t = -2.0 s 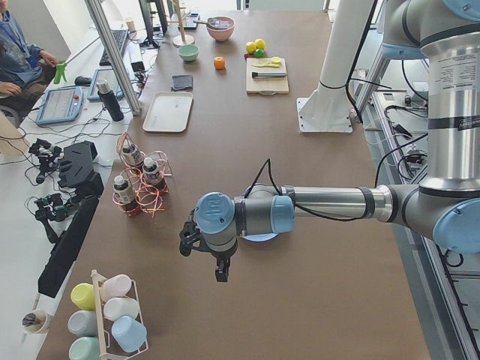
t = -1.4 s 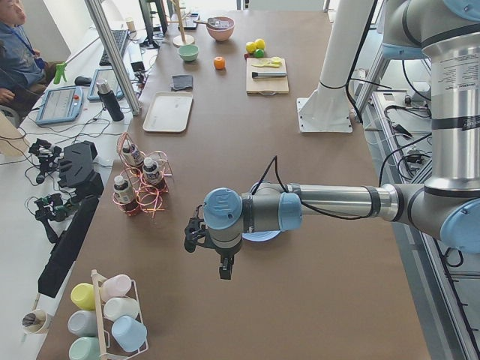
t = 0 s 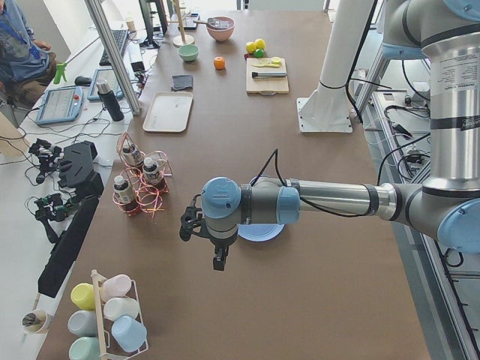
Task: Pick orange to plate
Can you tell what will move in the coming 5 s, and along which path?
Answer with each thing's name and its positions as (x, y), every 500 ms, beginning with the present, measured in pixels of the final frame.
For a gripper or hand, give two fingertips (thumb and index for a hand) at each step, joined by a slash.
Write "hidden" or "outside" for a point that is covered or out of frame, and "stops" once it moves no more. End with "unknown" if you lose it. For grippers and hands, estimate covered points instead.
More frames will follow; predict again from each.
blue plate: (258, 215) (258, 215) (258, 215) (258, 215) (258, 215) (258, 215) (258, 215) (258, 215) (258, 211) (257, 193) (243, 155)
hand on the left: (2, 85)/(3, 90) (5, 84)/(4, 89) (7, 83)/(6, 89) (13, 82)/(11, 87) (20, 80)/(19, 85) (26, 79)/(25, 84) (25, 79)/(23, 84) (23, 78)/(22, 85) (23, 78)/(21, 85) outside outside
hand on the right: (45, 48)/(50, 49) (52, 49)/(57, 50) (59, 50)/(63, 52) (57, 51)/(62, 55) (53, 52)/(57, 58) (49, 53)/(53, 61) outside outside outside outside outside
robot's left gripper: (222, 263)/(227, 235) (218, 240)/(225, 212) (209, 224)/(218, 197) (218, 246)/(225, 221) (230, 257)/(236, 234) (238, 251)/(245, 229) (244, 247)/(251, 228) (248, 246)/(253, 232) (252, 239)/(253, 236) (248, 216)/(249, 215) (226, 171)/(227, 170)
robot's right gripper: (244, 5)/outside (242, 5)/outside (235, 7)/(232, 1) (232, 22)/(231, 16) (232, 30)/(232, 24) stops

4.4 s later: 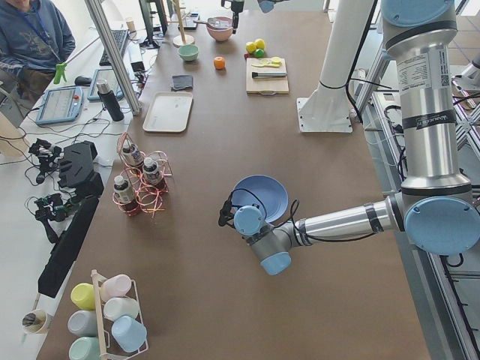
blue plate: (259, 199) (245, 160) (230, 122) (229, 111) (233, 112) stops
hand on the left: outside outside (23, 70)/(20, 75) (32, 69)/(31, 74) (46, 68)/(47, 72) (53, 67)/(55, 71) (51, 68)/(55, 71) stops
robot's left gripper: (251, 222)/(251, 221) (228, 177)/(228, 176) (222, 141)/(222, 140) (232, 122)/(232, 121) (235, 125)/(235, 124) (234, 127)/(234, 120) (213, 140)/(213, 122) (203, 189)/(209, 169) (204, 244)/(215, 221) (217, 267)/(227, 241) (217, 268)/(228, 242)
robot's right gripper: (232, 31)/(231, 25) (232, 31)/(231, 25) (232, 32)/(231, 25) (232, 32)/(231, 25) (231, 33)/(230, 26) (230, 33)/(230, 27) (227, 37)/(226, 30) (225, 38)/(225, 31) (223, 40)/(223, 33) (213, 49)/(213, 41) (214, 59)/(214, 51)

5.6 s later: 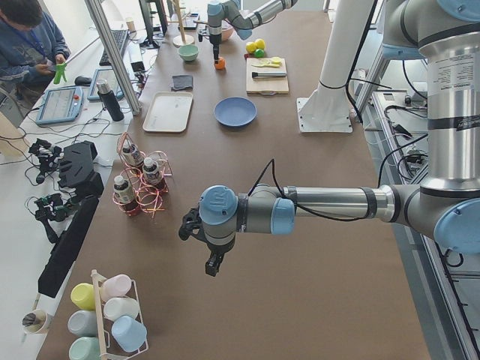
orange: (219, 63) (219, 63) (219, 65) (220, 71) (224, 81) (229, 93) (234, 105) (235, 109) stops
robot's right gripper: (215, 62)/(215, 53) (217, 65)/(217, 56) (218, 66)/(217, 58) (218, 71)/(218, 64) (223, 90)/(226, 83) (231, 108)/(234, 100) (232, 112)/(235, 104) (231, 112)/(234, 101) (214, 88)/(217, 78) (208, 42)/(208, 33) (219, 12)/(216, 4)

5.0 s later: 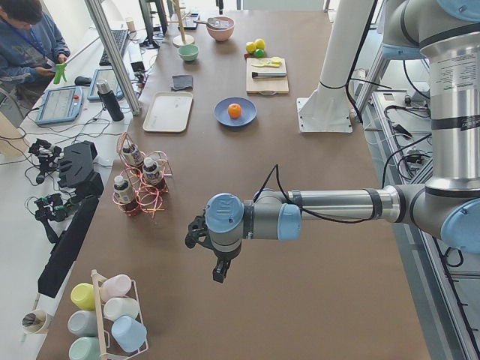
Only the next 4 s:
hand on the left: (50, 70)/(55, 74) (45, 70)/(50, 75) (40, 69)/(45, 76) (34, 69)/(39, 76) (24, 71)/(27, 76) (14, 73)/(17, 76) outside outside outside
robot's left gripper: (223, 275)/(234, 248) (225, 274)/(235, 247) (228, 275)/(238, 248) (233, 279)/(242, 252) (234, 280)/(243, 253) (235, 281)/(244, 254) (238, 285)/(246, 257) (240, 288)/(247, 259) (241, 288)/(248, 260)
robot's right gripper: (219, 12)/(216, 4) (235, 1)/outside (245, 3)/outside stops

